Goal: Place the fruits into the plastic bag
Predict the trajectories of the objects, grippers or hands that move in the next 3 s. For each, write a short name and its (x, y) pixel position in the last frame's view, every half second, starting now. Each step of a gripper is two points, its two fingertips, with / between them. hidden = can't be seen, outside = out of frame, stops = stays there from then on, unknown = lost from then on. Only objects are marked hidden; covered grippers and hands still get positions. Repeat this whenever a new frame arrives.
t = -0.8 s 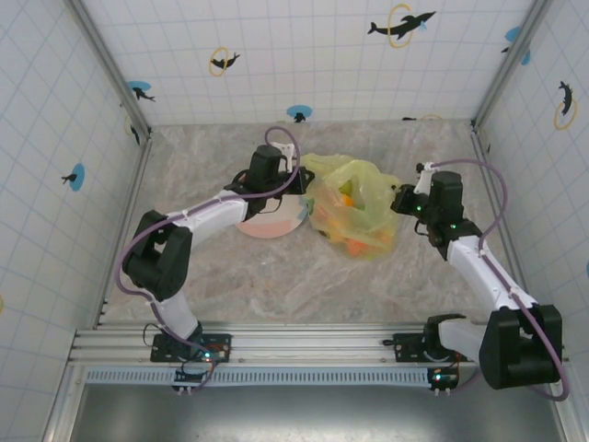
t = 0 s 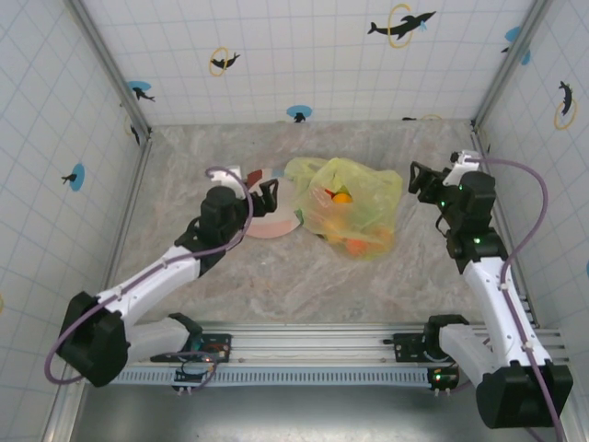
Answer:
robot's left gripper: (248, 183)/(276, 181) (173, 215)/(204, 200) (162, 237)/(193, 225) (169, 227)/(200, 220) (172, 234)/(203, 227) stops
robot's right gripper: (413, 164)/(442, 170) (422, 216)/(454, 229) (423, 232)/(455, 244) (416, 228)/(449, 236) (412, 222)/(444, 227) stops

